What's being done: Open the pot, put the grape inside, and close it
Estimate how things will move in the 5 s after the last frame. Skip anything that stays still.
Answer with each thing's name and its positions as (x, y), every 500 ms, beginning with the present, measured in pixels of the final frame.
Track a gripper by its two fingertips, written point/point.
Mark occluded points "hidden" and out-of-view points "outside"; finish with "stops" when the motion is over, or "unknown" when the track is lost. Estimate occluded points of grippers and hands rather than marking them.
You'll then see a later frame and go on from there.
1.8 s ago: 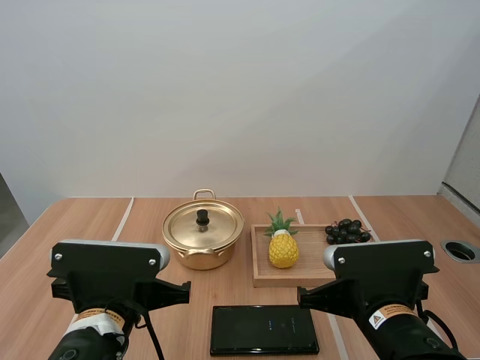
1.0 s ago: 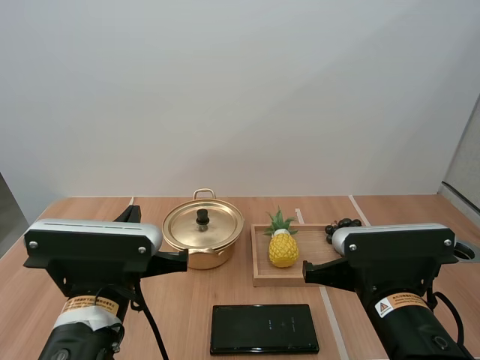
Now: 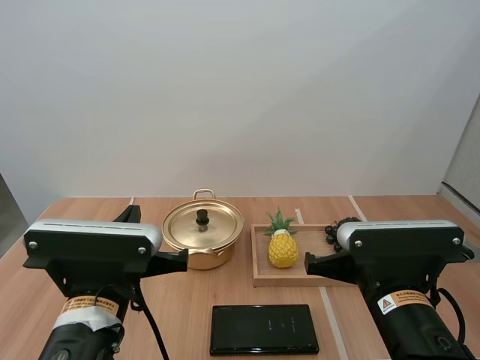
robot's left gripper: (135, 212)/(135, 212) (107, 136)/(107, 136) outside outside outside (156, 81)/(156, 81) (170, 128)/(170, 128) (186, 156)/(186, 156) (169, 154)/(205, 158) (173, 157)/(207, 163) (180, 172)/(210, 178)
robot's right gripper: (353, 225)/(353, 225) (422, 130)/(422, 130) outside outside (383, 52)/(383, 52) (377, 108)/(377, 108) (375, 164)/(375, 164) (375, 167)/(375, 167) (355, 170)/(398, 164) stops

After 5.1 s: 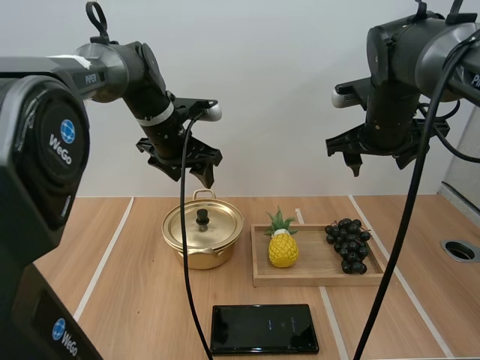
gold pot lid with black knob: (203, 224) (203, 224) (203, 224) (203, 224) (203, 224) (203, 224) (204, 214) (202, 169) (174, 84) hidden hidden
robot's left gripper: (180, 174)/(211, 180) (182, 203)/(211, 211) (192, 197)/(220, 205) (193, 195)/(221, 202) (193, 208)/(220, 214) (201, 215)/(212, 217) (202, 212)/(213, 214) (199, 165)/(211, 167) (163, 70)/(179, 75) outside outside
robot's right gripper: (355, 170)/(399, 163) (355, 170)/(399, 163) (355, 170)/(399, 163) (355, 170)/(399, 163) (355, 170)/(399, 163) (355, 170)/(399, 163) (355, 170)/(399, 163) (355, 170)/(399, 163) (355, 170)/(399, 163) (354, 171)/(397, 165) (345, 190)/(386, 184)

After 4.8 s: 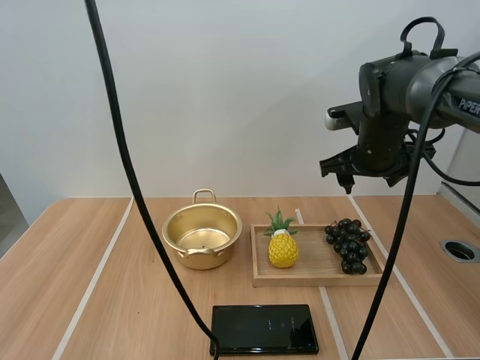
bunch of dark grapes: (349, 245) (349, 245) (349, 245) (349, 245) (348, 245) (348, 245) (342, 245) (330, 243) (333, 222) (342, 160) (328, 133)
robot's right gripper: (348, 187)/(389, 180) (343, 190)/(383, 184) (336, 215)/(372, 210) (342, 232)/(378, 228) (339, 232)/(375, 232) (336, 232)/(371, 233) (333, 241)/(368, 242) (327, 244)/(340, 246) (332, 213)/(342, 214) (342, 148)/(352, 148) (323, 114)/(332, 113)

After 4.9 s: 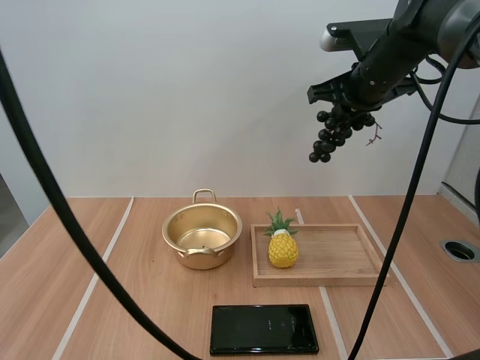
bunch of dark grapes: (337, 129) (290, 150) (243, 172) (210, 193) (206, 211) (208, 220) (205, 227) (203, 233) stops
robot's right gripper: (338, 115)/(348, 114) (280, 103)/(288, 103) (208, 139)/(215, 136) (211, 174)/(217, 171) (202, 197)/(206, 192) (203, 210)/(207, 205) (198, 232)/(203, 227) (195, 235)/(199, 230) (195, 237)/(200, 232) (186, 245)/(207, 226) (187, 245)/(209, 224)

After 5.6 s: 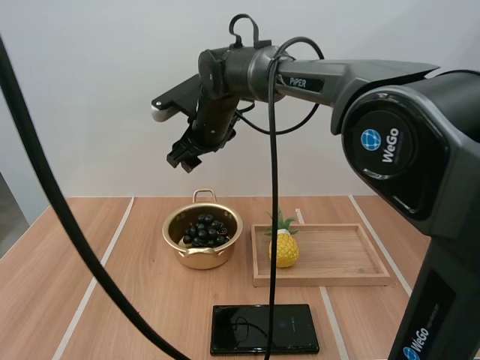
gold pot lid with black knob: hidden hidden hidden hidden (133, 19) (167, 96) (183, 141) (189, 166) (195, 191) (199, 209) (201, 217)
robot's left gripper: outside outside outside outside outside (164, 81)/(180, 84) (177, 131)/(191, 134) (184, 165)/(197, 168) (193, 188)/(204, 191) (196, 199)/(207, 202) (198, 208)/(209, 211)
robot's right gripper: (187, 168)/(213, 149) (254, 77)/(288, 65) outside outside outside outside outside stops

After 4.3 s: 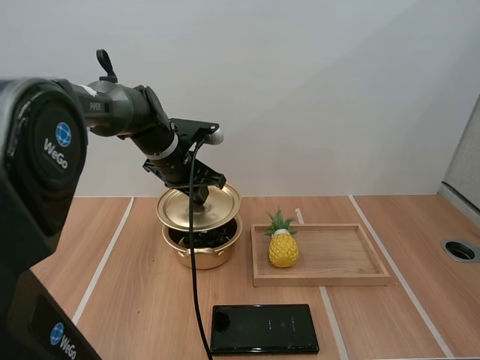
gold pot lid with black knob: (199, 206) (200, 214) (201, 221) stops
robot's left gripper: (195, 194)/(207, 196) (199, 207)/(209, 210) (198, 214)/(209, 217) (198, 214)/(209, 217) (195, 215)/(214, 220) (190, 214)/(218, 222) (190, 202)/(219, 208) (186, 155)/(215, 162) (180, 87)/(181, 87) outside outside

